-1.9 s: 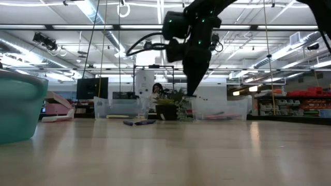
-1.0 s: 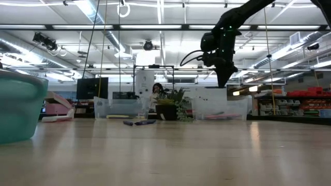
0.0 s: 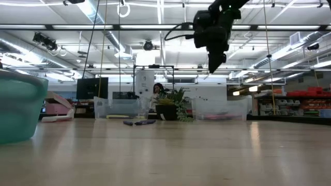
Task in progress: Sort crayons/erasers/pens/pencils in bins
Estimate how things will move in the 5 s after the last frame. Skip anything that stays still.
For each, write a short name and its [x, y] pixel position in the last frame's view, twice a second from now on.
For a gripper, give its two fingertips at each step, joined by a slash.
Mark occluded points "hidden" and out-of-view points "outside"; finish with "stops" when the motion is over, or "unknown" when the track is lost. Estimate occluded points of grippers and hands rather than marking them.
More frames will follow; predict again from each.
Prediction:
robot's left gripper: outside [131, 8]/[135, 2] outside outside outside outside outside outside outside stops
robot's right gripper: [210, 68]/[211, 72] [223, 38]/[227, 45] [240, 21]/[246, 30] [283, 18]/[294, 25] outside outside outside outside outside outside outside

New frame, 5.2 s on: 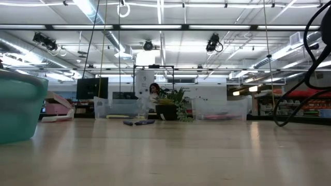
brown pencil: hidden hidden hidden [325, 128] [325, 128] [325, 128] [325, 128] [318, 128] [302, 128] [285, 128] [282, 128]
robot's right gripper: outside outside outside [287, 98]/[288, 98] [297, 99]/[303, 100] outside outside [330, 133]/outside [288, 118]/[288, 118] [235, 84]/[235, 84] [251, 102]/[256, 104]

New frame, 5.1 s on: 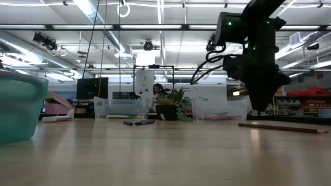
brown pencil: [282, 128] [282, 128] [281, 129] [269, 125] [247, 122] [246, 126] stops
robot's right gripper: [255, 109]/[261, 111] [256, 124]/[263, 125] [262, 134]/[265, 133] [256, 131]/[257, 131] [222, 85]/[222, 85] [228, 90]/[231, 91] [253, 104]/[258, 105] [266, 124]/[274, 124] [263, 126]/[271, 127] [265, 135]/[273, 134] [265, 136]/[267, 135]

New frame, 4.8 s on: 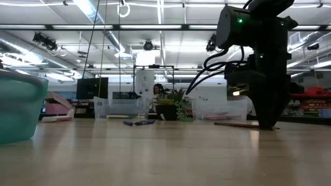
brown pencil: [247, 126] [247, 126] [244, 126] [237, 125] [231, 125] stops
robot's right gripper: [265, 136]/[270, 135] [263, 135]/[265, 135] [259, 130]/[260, 130] [226, 102]/[226, 102] [217, 99]/[218, 99] [202, 104]/[205, 105] [198, 121]/[205, 122] [193, 119]/[205, 122] [195, 117]/[207, 119] [200, 123]/[212, 123] [206, 129]/[214, 129]

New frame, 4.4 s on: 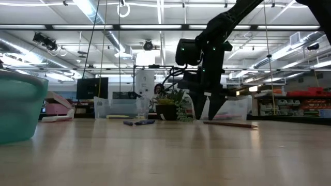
brown pencil: [231, 125] [232, 124] [233, 124] [232, 119] [219, 96] [209, 85] [211, 86] [214, 89] [212, 101] [209, 113] [209, 113]
robot's left gripper: outside outside outside outside outside outside outside outside outside outside [124, 25]/[127, 19]
robot's right gripper: [198, 119]/[210, 120] [205, 129]/[214, 129] [210, 130]/[213, 129] [209, 123]/[211, 123] [200, 93]/[202, 93] [204, 80]/[205, 81] [212, 81]/[213, 82] [223, 86]/[225, 87] [226, 88]/[229, 90] [204, 82]/[208, 84] [191, 66]/[195, 70]

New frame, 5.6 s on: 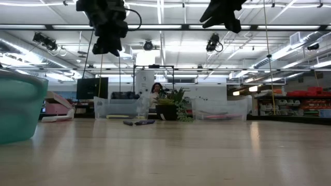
robot's left gripper: [119, 56]/[121, 51] [107, 74]/[109, 71] [122, 84]/[123, 82] [123, 98]/[122, 98] [121, 99]/[122, 98] [121, 91]/[123, 91] [109, 92]/[111, 92] [122, 91]/[124, 92] [123, 99]/[124, 100] [123, 100]/[124, 100] [127, 91]/[128, 92]
robot's right gripper: [200, 23]/[202, 28] [190, 23]/[192, 28] [187, 27]/[189, 32] [190, 31]/[192, 36] [192, 35]/[194, 39] [193, 38]/[195, 42] [193, 40]/[195, 43] [193, 39]/[195, 43] [193, 41]/[196, 44] stops

